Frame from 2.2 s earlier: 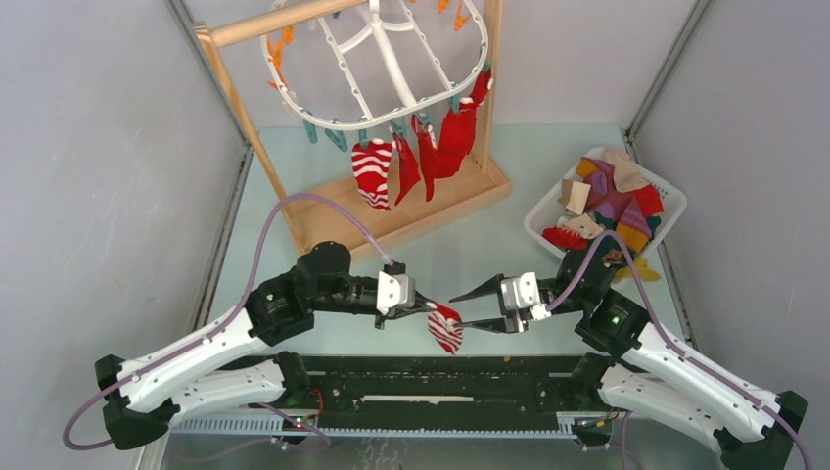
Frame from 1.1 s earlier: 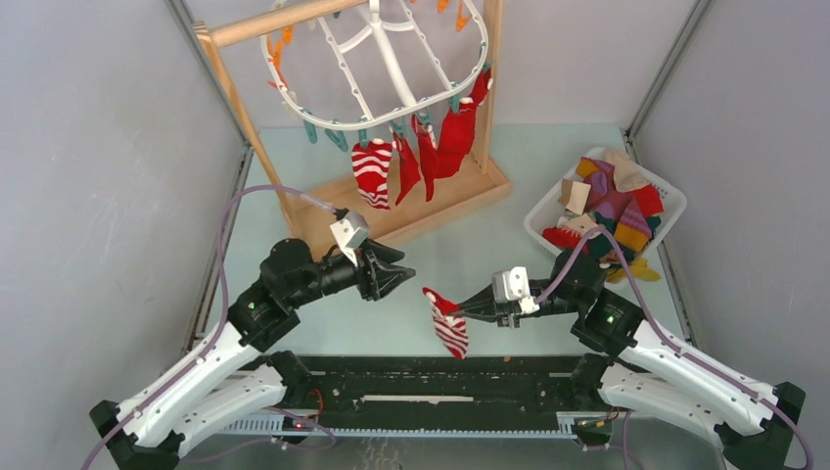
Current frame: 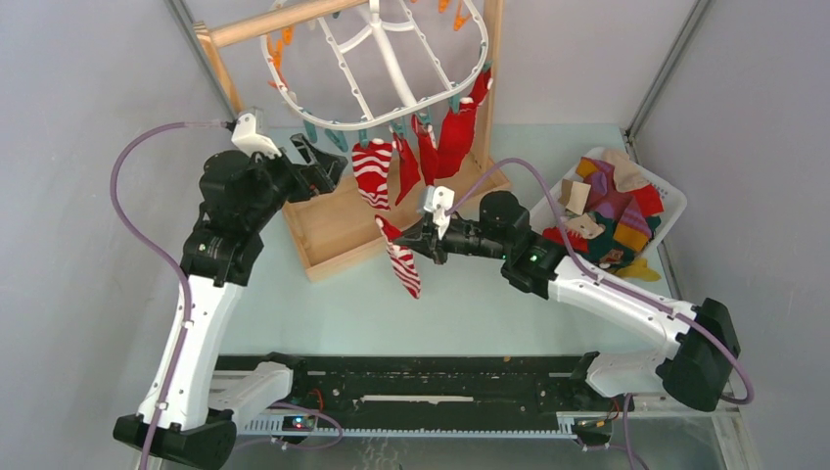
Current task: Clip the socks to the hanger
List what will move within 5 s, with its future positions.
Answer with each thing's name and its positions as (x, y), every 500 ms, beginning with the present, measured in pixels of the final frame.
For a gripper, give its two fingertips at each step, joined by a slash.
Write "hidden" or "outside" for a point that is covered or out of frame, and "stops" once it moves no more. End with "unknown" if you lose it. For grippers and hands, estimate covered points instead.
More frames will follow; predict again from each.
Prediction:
red and white striped sock: (401, 257) (389, 249) (388, 249) (388, 249) (388, 249) (385, 247) (372, 231) (371, 223) (369, 216) stops
robot's left gripper: (310, 166)/(344, 158) (310, 154)/(338, 150) (325, 140)/(347, 138) (324, 136)/(347, 134) (327, 132)/(348, 130) (336, 130)/(343, 130) (337, 137)/(344, 135) (332, 139)/(339, 137) stops
robot's right gripper: (393, 239)/(393, 239) (384, 228)/(384, 228) (383, 228)/(383, 228) (383, 228)/(383, 228) (383, 228)/(383, 228) (383, 226)/(383, 226) (365, 205)/(365, 205) (363, 198)/(363, 198) (359, 190)/(359, 190) (355, 185)/(355, 185) (352, 185)/(352, 185)

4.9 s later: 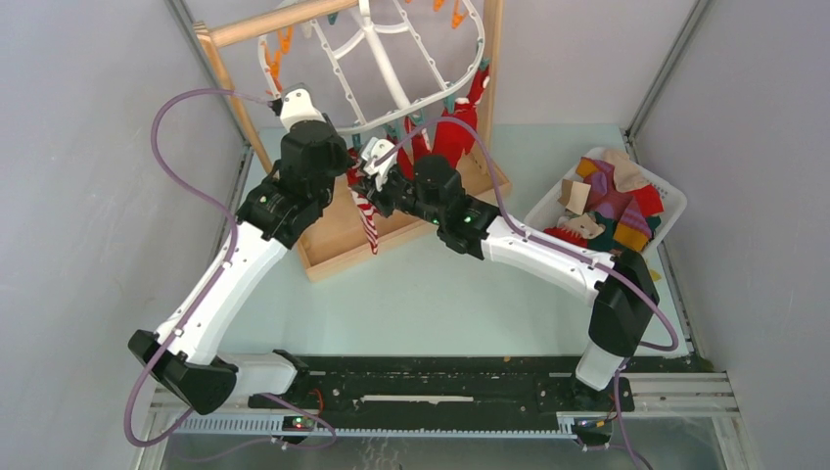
robot's left gripper: (333, 143)/(341, 140) (323, 147)/(344, 139) (306, 159)/(340, 150) (313, 160)/(336, 157) (320, 162)/(343, 163) (323, 147)/(340, 148) (329, 144)/(345, 145) (328, 135)/(344, 137) (334, 133)/(341, 134) (329, 136)/(337, 136) (321, 134)/(330, 133)
robot's right gripper: (353, 185)/(353, 185) (356, 181)/(356, 181) (361, 177)/(361, 177) (364, 175)/(364, 175) (364, 175)/(364, 175) (364, 176)/(364, 176) (365, 174)/(365, 174) (363, 173)/(363, 173) (365, 171)/(365, 171) (363, 178)/(363, 178) (355, 194)/(355, 194)

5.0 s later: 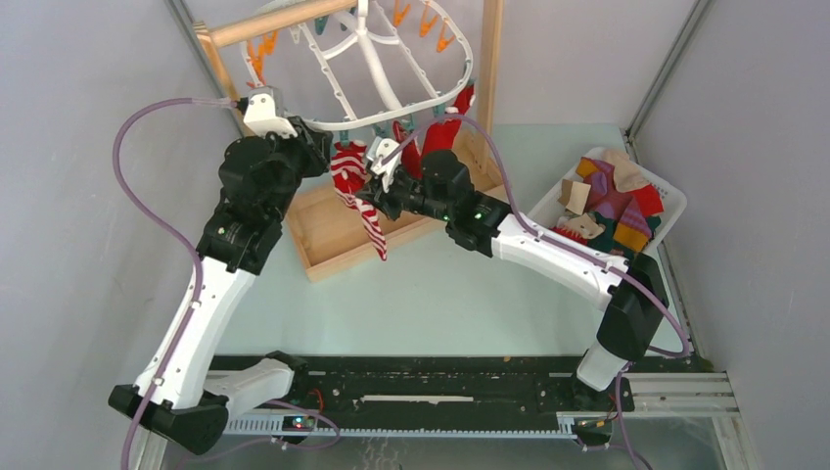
robot's left gripper: (320, 133)/(329, 132) (333, 140)/(342, 140) (329, 145)/(339, 144) (329, 146)/(338, 144) (327, 146)/(336, 144) (327, 146)/(336, 144) (326, 146)/(335, 144) (326, 148)/(336, 146) stops
robot's right gripper: (356, 193)/(356, 193) (350, 195)/(350, 195) (347, 185)/(347, 185) (348, 179)/(348, 179) (342, 184)/(342, 184) (342, 185)/(342, 185) (343, 182)/(343, 182) (341, 189)/(341, 189) (342, 189)/(342, 189) (345, 182)/(345, 182) (345, 182)/(345, 182)

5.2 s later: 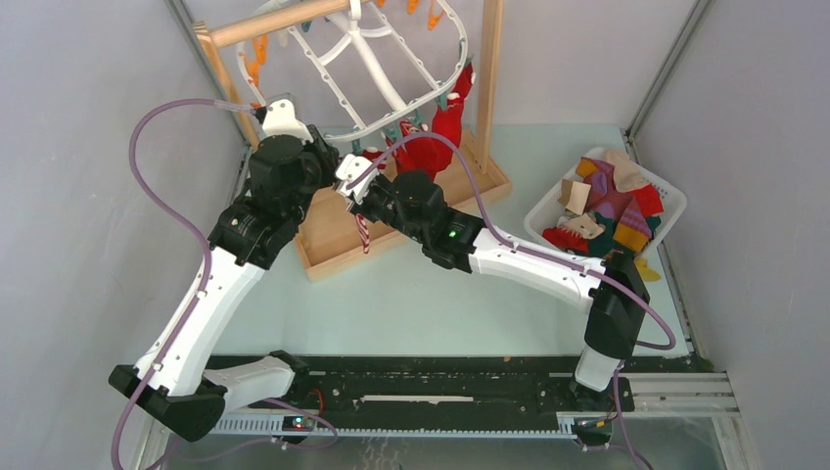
robot's left gripper: (326, 152)/(335, 150) (324, 150)/(334, 148) (325, 151)/(334, 149) (325, 151)/(335, 149) (328, 151)/(337, 149) (327, 152)/(336, 149) (326, 152)/(335, 149) (326, 151)/(335, 148) (327, 152)/(337, 149) (320, 155)/(341, 150) (304, 163)/(344, 153)

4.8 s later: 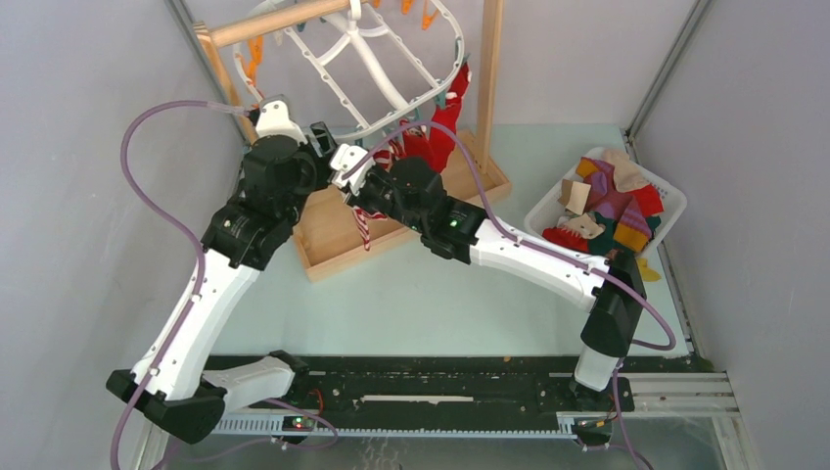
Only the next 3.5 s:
red and white striped sock: (358, 208) (349, 180) (351, 182) (353, 187) stops
robot's left gripper: (308, 159)/(343, 150) (300, 183)/(340, 179) (305, 223)/(344, 232) (239, 218)/(280, 206) (183, 189)/(230, 170) (189, 195)/(237, 179) (204, 208)/(250, 193) (211, 209)/(256, 196)
robot's right gripper: (341, 176)/(343, 173) (376, 211)/(386, 181) (511, 175)/(535, 154) (596, 129)/(635, 136) (619, 111)/(662, 120) (631, 90)/(676, 98) (629, 86)/(673, 94) (624, 96)/(666, 104)

